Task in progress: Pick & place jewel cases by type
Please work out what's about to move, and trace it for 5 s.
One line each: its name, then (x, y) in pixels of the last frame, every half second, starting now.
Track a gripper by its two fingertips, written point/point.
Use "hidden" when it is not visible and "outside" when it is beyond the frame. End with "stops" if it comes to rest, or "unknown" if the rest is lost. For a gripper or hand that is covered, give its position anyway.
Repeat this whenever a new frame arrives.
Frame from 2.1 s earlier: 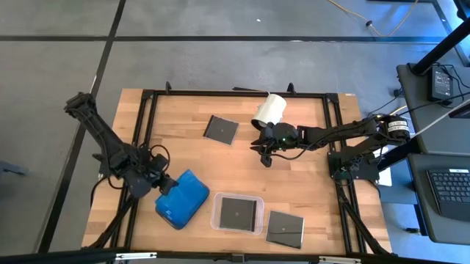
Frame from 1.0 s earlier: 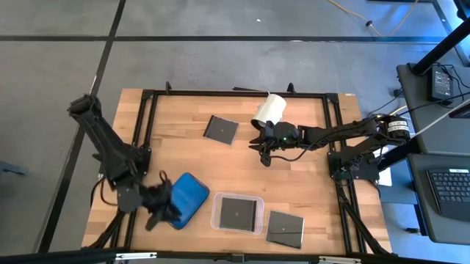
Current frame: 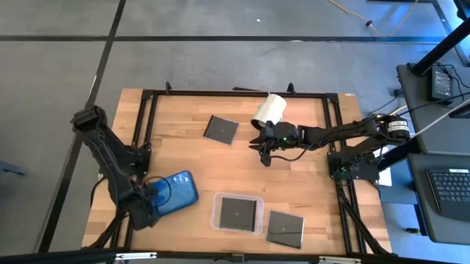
blue plastic pouch: (171, 194) (180, 187) stops
black CD jewel case: (285, 230) (285, 230) (285, 230) (285, 230) (285, 230) (285, 230) (285, 230) (285, 230) (287, 215) (283, 193) (275, 175)
robot's left gripper: (141, 211)/(146, 214) (151, 186)/(155, 189) (153, 162)/(158, 166) (185, 154)/(188, 158) (217, 143)/(218, 149) stops
robot's right gripper: (249, 147)/(249, 143) (249, 147)/(249, 143) (249, 147)/(249, 143) (252, 165)/(251, 161) (267, 187)/(265, 182) (276, 209)/(273, 205) (274, 218)/(271, 214) (273, 219)/(271, 216) (275, 205)/(273, 201) (276, 184)/(273, 180) (263, 160)/(261, 156)

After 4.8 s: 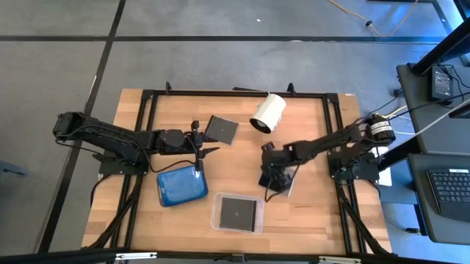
black CD jewel case: (278, 179) (271, 168) (269, 168) (269, 168) (269, 168) (269, 168) (270, 168) (270, 168) (268, 168) stops
robot's left gripper: (219, 141)/(220, 147) (219, 142)/(220, 147) (237, 146)/(237, 150) (252, 152)/(251, 156) (255, 150)/(255, 154) (253, 150)/(253, 159) (253, 158)/(252, 169) (250, 162)/(249, 173) (248, 162)/(248, 172) (244, 167)/(243, 176) (245, 169)/(245, 179)
robot's right gripper: (269, 169)/(267, 165) (257, 152)/(256, 148) (264, 165)/(264, 161) (282, 164)/(282, 160) (284, 163)/(285, 159) (286, 165)/(287, 156) (290, 170)/(291, 158) (291, 169)/(293, 158) (287, 169)/(289, 158) (285, 169)/(287, 158) (283, 169)/(285, 158)

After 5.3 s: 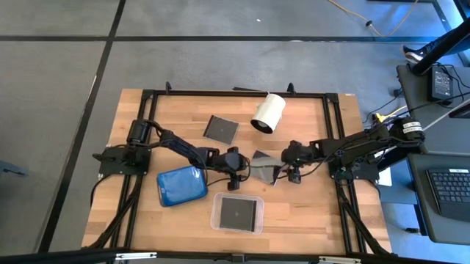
robot's left gripper: (244, 166)/(245, 176) (248, 166)/(247, 176) (249, 165)/(248, 175) (252, 163)/(250, 174) (254, 163)/(250, 173) (257, 161)/(253, 170) (259, 163)/(255, 171) (258, 167)/(255, 171) stops
robot's right gripper: (282, 171)/(283, 160) (281, 176)/(281, 165) (282, 177)/(282, 166) (282, 177)/(282, 166) (281, 177)/(280, 166) (281, 177)/(280, 165) (281, 177)/(280, 165) (280, 177)/(280, 165) (282, 178)/(281, 167) stops

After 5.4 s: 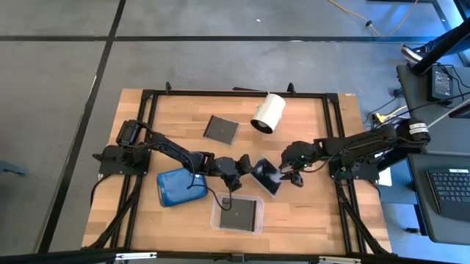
black CD jewel case: (267, 176) (267, 175) (267, 172) (260, 167) (250, 180) (245, 198) (242, 202) (241, 208) (239, 213) stops
robot's left gripper: (255, 170)/(253, 171) (255, 169)/(253, 170) (253, 166)/(253, 167) (244, 160)/(244, 162) (235, 169)/(234, 170) (230, 187)/(230, 189) (227, 195)/(227, 197) (226, 198)/(226, 200) (226, 197)/(227, 201) (226, 171)/(227, 177) (220, 127)/(222, 132)
robot's right gripper: (280, 180)/(279, 169) (280, 176)/(279, 165) (282, 173)/(280, 162) (283, 173)/(281, 162) (283, 173)/(281, 162) (282, 171)/(281, 160) (281, 170)/(281, 159) (282, 170)/(281, 159) (282, 170)/(281, 159) (281, 169)/(280, 158) (279, 165)/(279, 154)

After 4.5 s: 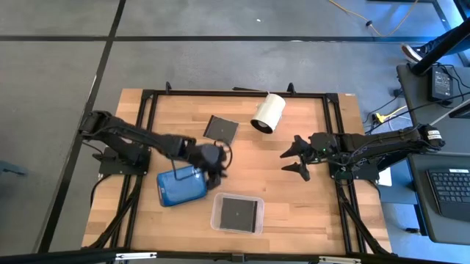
black CD jewel case: (221, 130) (221, 130) (221, 130) (220, 131) (229, 149) (234, 166) stops
robot's left gripper: (226, 171)/(227, 177) (220, 127)/(222, 132) (216, 115)/(219, 118) (212, 117)/(216, 120) (222, 134)/(225, 138) (233, 147)/(235, 151) (220, 147)/(223, 152) (222, 149)/(224, 154) (219, 151)/(222, 154) (223, 153)/(226, 155) (224, 154)/(227, 157)
robot's right gripper: (281, 169)/(280, 158) (279, 165)/(279, 154) (277, 163)/(279, 152) (277, 163)/(279, 152) (277, 163)/(279, 151) (277, 163)/(279, 151) (268, 164)/(269, 152) (260, 169)/(260, 157) (258, 173)/(257, 161) (253, 176)/(251, 164) (253, 176)/(252, 164)

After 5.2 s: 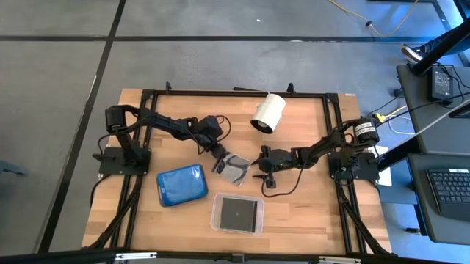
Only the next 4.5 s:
black CD jewel case: (232, 168) (234, 172) (237, 175) (240, 173) (242, 172) (244, 170) stops
robot's left gripper: (224, 155)/(227, 158) (222, 162)/(224, 163) (222, 166)/(223, 167) (224, 165)/(225, 167) (229, 161)/(229, 163) (235, 159)/(233, 164) (238, 158)/(235, 162) (241, 155)/(238, 160) (242, 151)/(239, 155) (243, 151)/(241, 154)

